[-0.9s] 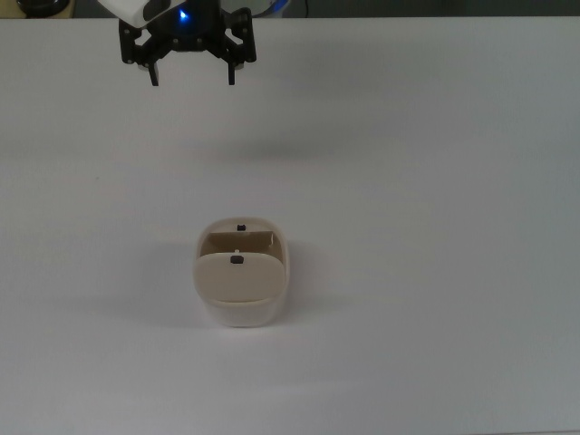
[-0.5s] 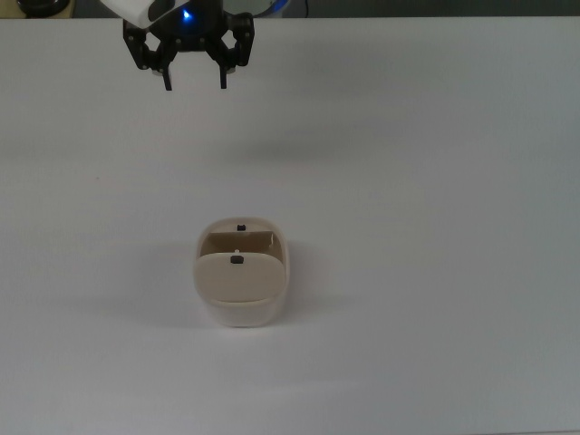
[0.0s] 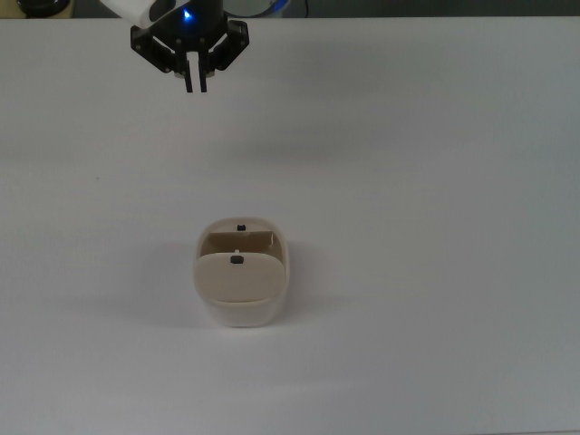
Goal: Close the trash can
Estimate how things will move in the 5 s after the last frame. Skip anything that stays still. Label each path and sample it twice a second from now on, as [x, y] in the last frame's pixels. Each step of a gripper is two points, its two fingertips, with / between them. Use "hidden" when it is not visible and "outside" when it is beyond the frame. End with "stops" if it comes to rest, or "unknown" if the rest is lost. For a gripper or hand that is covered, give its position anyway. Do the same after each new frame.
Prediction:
beige trash can lid: [239, 277] [239, 277] [239, 277] [239, 276] [239, 268] [240, 259] stops
gripper: [191, 89]/[202, 88] [197, 128]/[197, 128] [202, 236]/[203, 236] [219, 268]/[220, 268] [233, 261]/[234, 261] [231, 236]/[232, 236] [235, 236]/[235, 236] [239, 237]/[240, 237] [224, 202]/[225, 202] [200, 89]/[215, 88] [172, 80]/[226, 77]

